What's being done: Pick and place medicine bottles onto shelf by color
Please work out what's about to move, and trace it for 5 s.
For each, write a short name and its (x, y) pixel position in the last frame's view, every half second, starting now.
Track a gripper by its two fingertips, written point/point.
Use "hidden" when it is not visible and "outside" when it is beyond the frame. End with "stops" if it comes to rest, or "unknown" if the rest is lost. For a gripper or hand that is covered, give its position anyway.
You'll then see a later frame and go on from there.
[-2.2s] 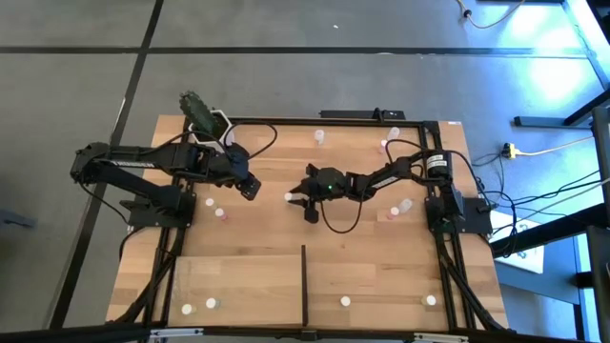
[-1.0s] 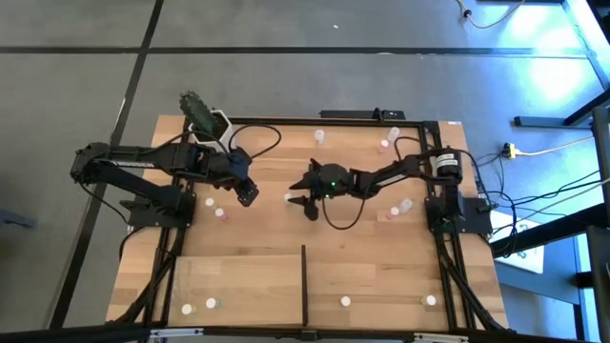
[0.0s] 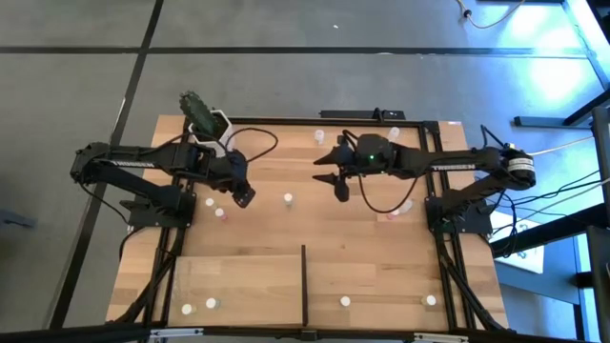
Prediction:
robot's left gripper: (241, 183)/(249, 190) (223, 189)/(234, 194) (224, 202)/(236, 205) (218, 209)/(230, 212) (214, 219)/(227, 221) (213, 215)/(225, 217) (213, 214)/(225, 216) (217, 211)/(229, 213) (217, 211)/(227, 213) (218, 211)/(225, 213) (227, 214)/(233, 218)
robot's right gripper: (313, 176)/(314, 163) (317, 179)/(317, 166) (319, 175)/(319, 161) (324, 172)/(322, 157) (323, 169)/(321, 153) (323, 168)/(321, 153) (323, 167)/(321, 152) (323, 167)/(321, 152) (323, 167)/(321, 152) (323, 167)/(321, 152) (329, 180)/(325, 165)

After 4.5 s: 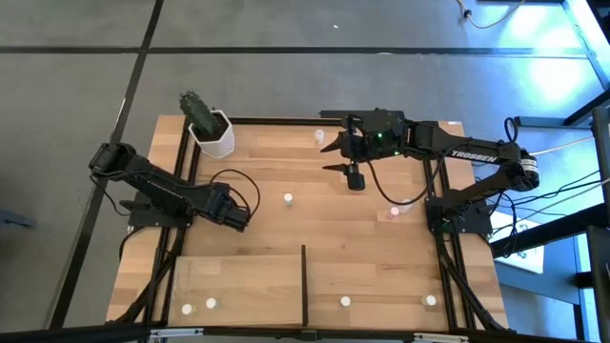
robot's left gripper: (218, 211)/(225, 213) (227, 214)/(233, 218) (246, 225)/(249, 232) (242, 254)/(242, 263) (240, 282)/(239, 290) (240, 288)/(239, 297) (239, 290)/(238, 299) (239, 295)/(238, 303) (239, 294)/(238, 303) (240, 295)/(239, 304) (241, 294)/(240, 308)
robot's right gripper: (323, 167)/(321, 152) (329, 180)/(325, 165) (332, 191)/(326, 176) stops

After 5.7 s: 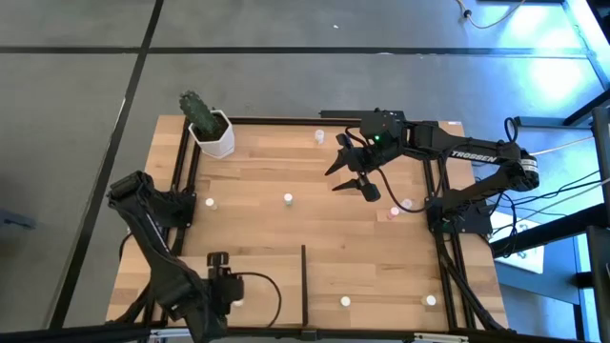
robot's left gripper: (235, 281)/(235, 296) (232, 246)/(237, 260) (245, 203)/(254, 213) (247, 187)/(257, 196) stops
robot's right gripper: (332, 190)/(326, 175) (332, 190)/(326, 175) (332, 190)/(326, 175) (329, 184)/(328, 171) (363, 170)/(371, 162) (402, 175)/(414, 168) (408, 192)/(421, 190) (405, 201)/(418, 200) stops

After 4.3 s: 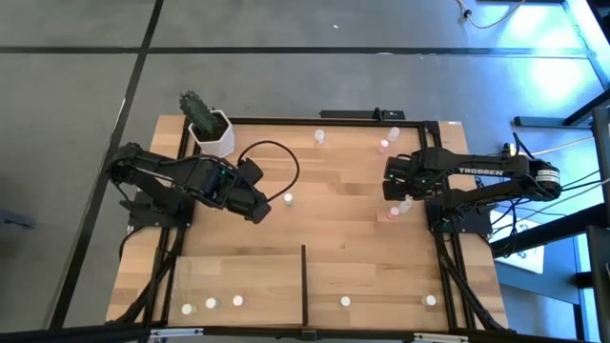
translucent white medicine bottle: (405, 205) (405, 205) (405, 205) (403, 205) (399, 205) (396, 206) (397, 207) (396, 205) (391, 202) hidden hidden
robot's right gripper: (402, 200)/(415, 200) (402, 201)/(415, 200) (401, 202)/(415, 201) (400, 203)/(414, 202) (393, 203)/(406, 201) (393, 203)/(406, 201) (392, 206)/(405, 205) (393, 205)/(405, 204) (390, 203)/(399, 202) (373, 191)/(381, 189) (338, 187)/(344, 182)

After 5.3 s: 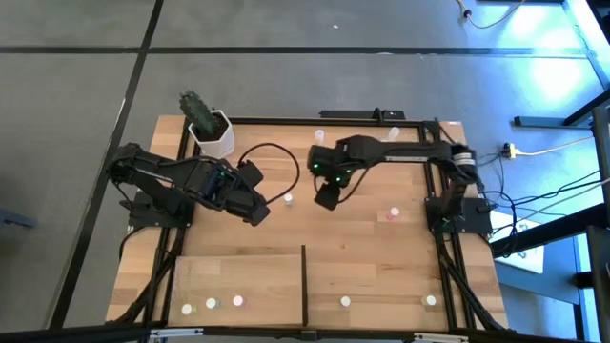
robot's left gripper: (249, 185)/(258, 195) (249, 186)/(258, 197) (249, 186)/(258, 197) (249, 186)/(258, 197) (249, 186)/(258, 197) (250, 183)/(258, 194) (265, 178)/(272, 190) (300, 178)/(301, 192) (312, 192)/(312, 204) (321, 197)/(321, 209) (320, 194)/(320, 207)
robot's right gripper: (327, 195)/(330, 187) (323, 201)/(326, 193) (323, 207)/(325, 198) (319, 208)/(322, 196) (319, 205)/(322, 193) (328, 193)/(332, 180) (345, 183)/(350, 169) (364, 175)/(368, 159) (367, 178)/(369, 161) (362, 177)/(364, 160) (358, 176)/(361, 159)

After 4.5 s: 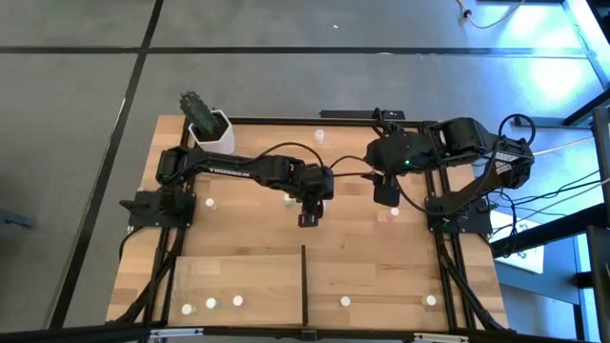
translucent white medicine bottle: (321, 207) (321, 207) (321, 207) hidden hidden hidden hidden hidden (270, 231) (263, 246) hidden
robot's left gripper: (321, 197)/(321, 209) (320, 194)/(320, 207) (323, 195)/(324, 212) (321, 194)/(322, 211) (322, 195)/(323, 211) (322, 198)/(323, 207) (319, 196)/(320, 203) (303, 188)/(304, 196) (279, 216)/(281, 224) (267, 246)/(270, 254) (259, 260)/(261, 269)
robot's right gripper: (362, 177)/(364, 160) (358, 176)/(361, 159) (358, 176)/(361, 159) (358, 176)/(361, 159) (358, 176)/(360, 159) (358, 176)/(360, 159) (357, 176)/(360, 159) (354, 175)/(357, 158) (354, 175)/(357, 158) (354, 175)/(357, 158) (358, 207)/(354, 190)

